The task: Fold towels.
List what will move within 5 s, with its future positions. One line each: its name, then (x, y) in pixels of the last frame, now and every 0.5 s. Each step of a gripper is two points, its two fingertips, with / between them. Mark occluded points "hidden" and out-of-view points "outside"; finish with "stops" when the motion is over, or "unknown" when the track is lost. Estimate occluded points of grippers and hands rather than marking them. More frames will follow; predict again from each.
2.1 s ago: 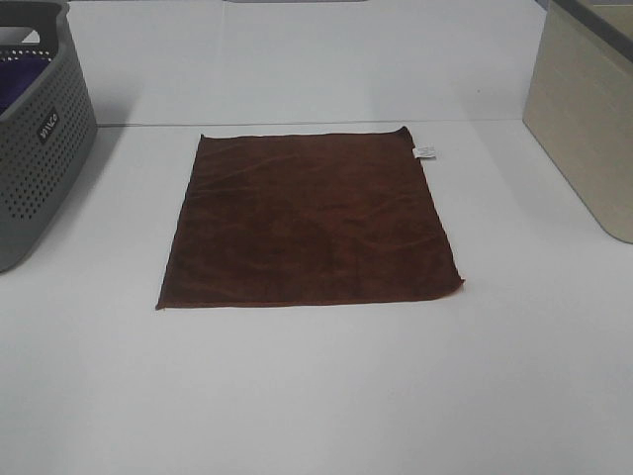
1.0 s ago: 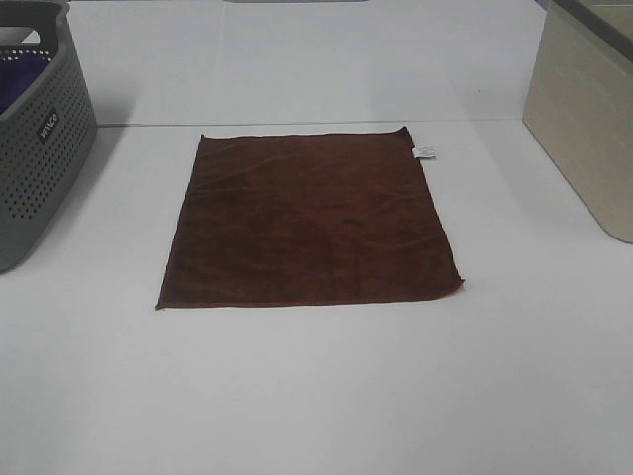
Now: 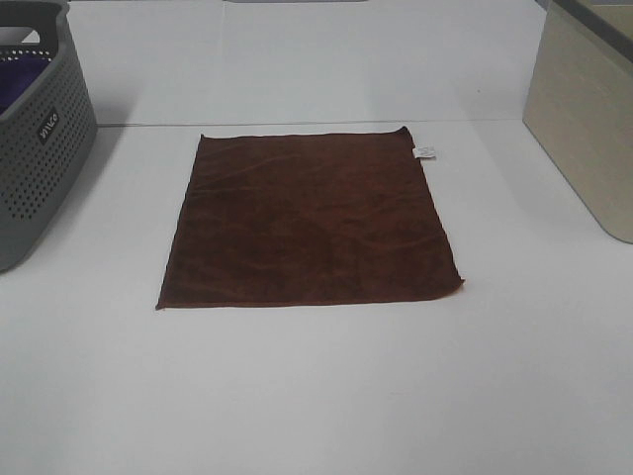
left gripper: outside outside outside outside outside outside outside (97, 253)/(38, 284) (160, 240)/(109, 272) (201, 255)/(160, 284) (219, 270)/(206, 281)
right gripper: outside outside outside outside outside outside (562, 200)/(616, 227) (502, 191)/(571, 215) (460, 211)/(516, 237) (442, 231)/(485, 259) (402, 246)/(430, 255)

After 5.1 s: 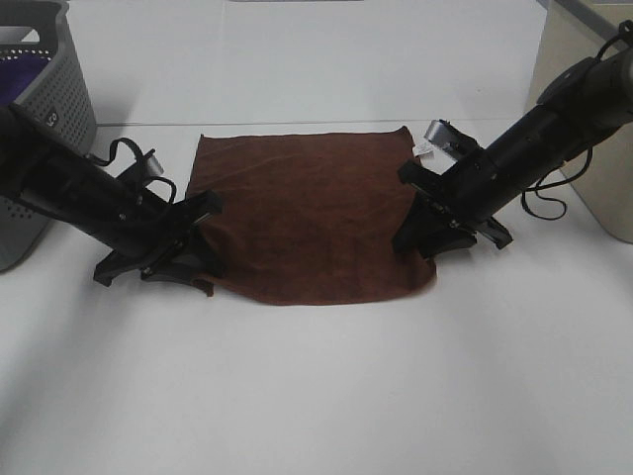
brown towel: (310, 218) (308, 248) (306, 278) (305, 263) (305, 239) (305, 221) (305, 223) (305, 224) (299, 224) (292, 224) (273, 221)
left gripper: (222, 272)/(212, 281) (193, 318)/(184, 326) (165, 364)/(157, 370) (179, 307)/(171, 311) (196, 236)/(189, 239) (216, 180)/(202, 184) (242, 185)/(198, 201) (222, 188)/(155, 198) (207, 201)/(158, 206) (195, 216)/(173, 218) (180, 202)/(174, 202)
right gripper: (397, 247)/(422, 254) (422, 288)/(444, 295) (448, 330)/(465, 335) (438, 284)/(454, 288) (424, 224)/(438, 227) (410, 176)/(427, 180) (395, 173)/(441, 191) (397, 180)/(452, 203) (399, 183)/(455, 205) stops

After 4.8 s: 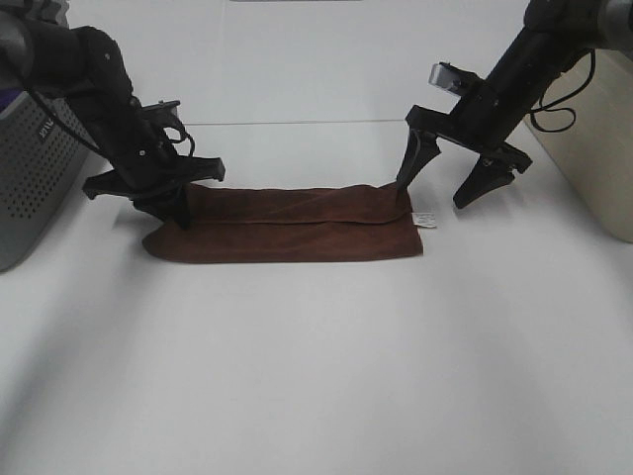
brown towel: (288, 225) (250, 215) (296, 217) (303, 221) stops
left gripper: (188, 226)/(182, 226) (168, 166)/(163, 167) (289, 160)/(282, 160) (352, 157)/(312, 179) (334, 135)/(284, 162) (264, 103)/(218, 135) (261, 109)/(215, 140) (260, 113)/(213, 143) (237, 72)/(182, 98) outside outside
right gripper: (401, 186)/(458, 206) (402, 187)/(458, 206) (400, 185)/(456, 206) (400, 185)/(457, 207) (386, 160)/(440, 188) (314, 115)/(355, 161) (309, 147)/(337, 196) (340, 152)/(372, 193) (395, 80)/(455, 108) (433, 42)/(517, 48) (492, 122)/(587, 119)

